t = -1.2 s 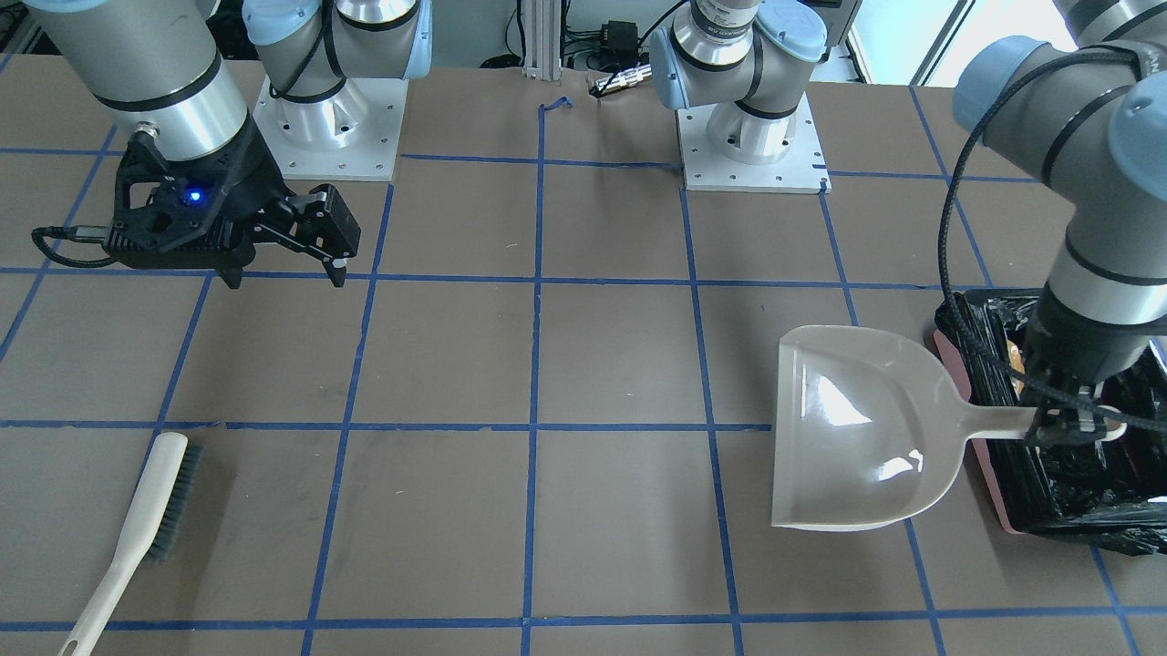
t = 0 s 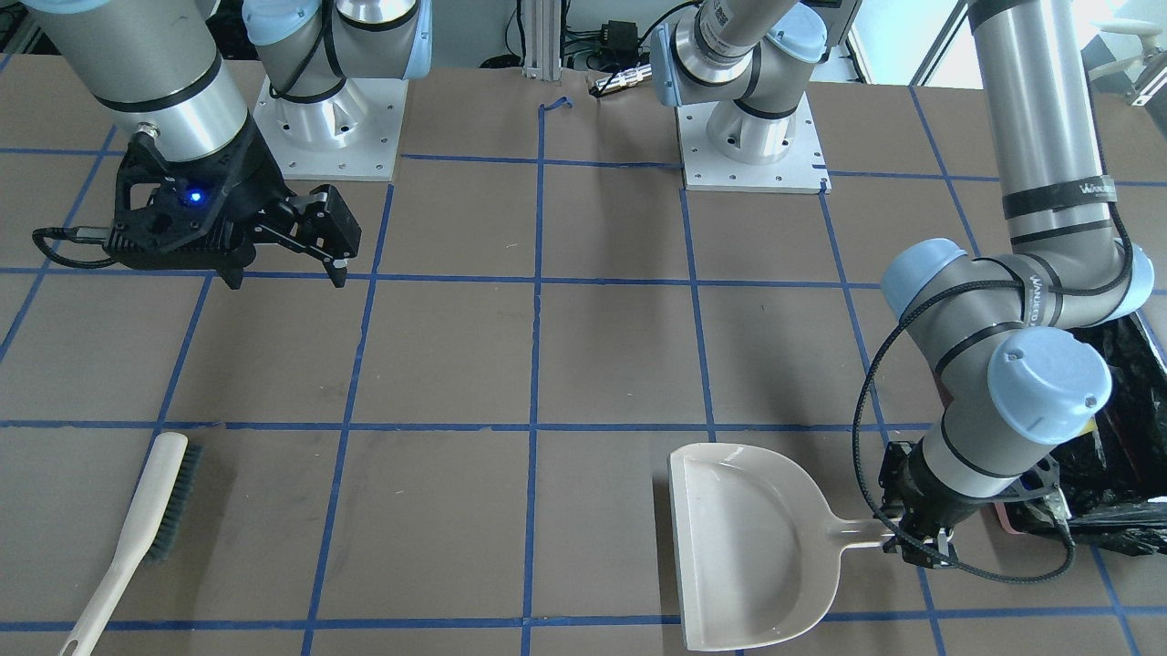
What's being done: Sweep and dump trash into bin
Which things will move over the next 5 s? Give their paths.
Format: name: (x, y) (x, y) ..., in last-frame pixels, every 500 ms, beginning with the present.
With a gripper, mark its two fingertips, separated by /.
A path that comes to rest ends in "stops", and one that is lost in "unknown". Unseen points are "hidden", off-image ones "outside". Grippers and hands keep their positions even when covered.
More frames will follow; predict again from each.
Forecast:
robot's left gripper: (884, 521)/(893, 547) (871, 523)/(878, 549) (871, 523)/(876, 549) (866, 523)/(872, 549) (870, 518)/(876, 546) (880, 492)/(892, 555) (946, 445)/(922, 511) (992, 336)/(927, 384) (951, 299)/(881, 339) (849, 285)/(764, 300) (838, 277)/(750, 275)

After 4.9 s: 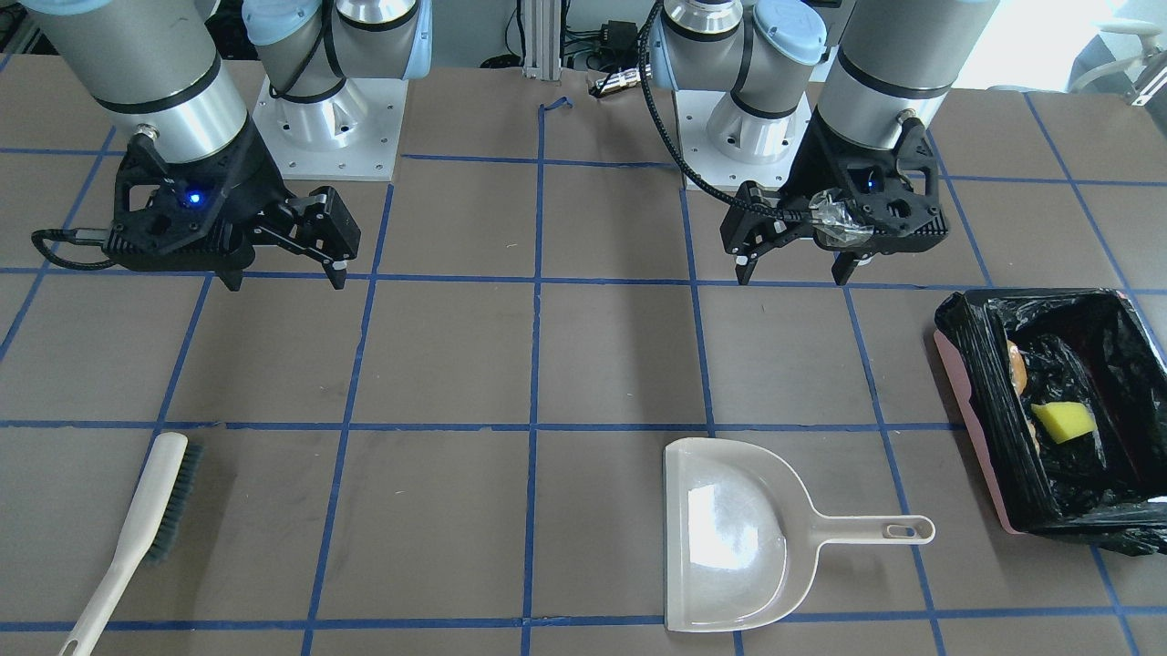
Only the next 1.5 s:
robot's left gripper: (832, 281)/(745, 282) (857, 273)/(770, 272) (864, 267)/(778, 266) (862, 261)/(778, 265)

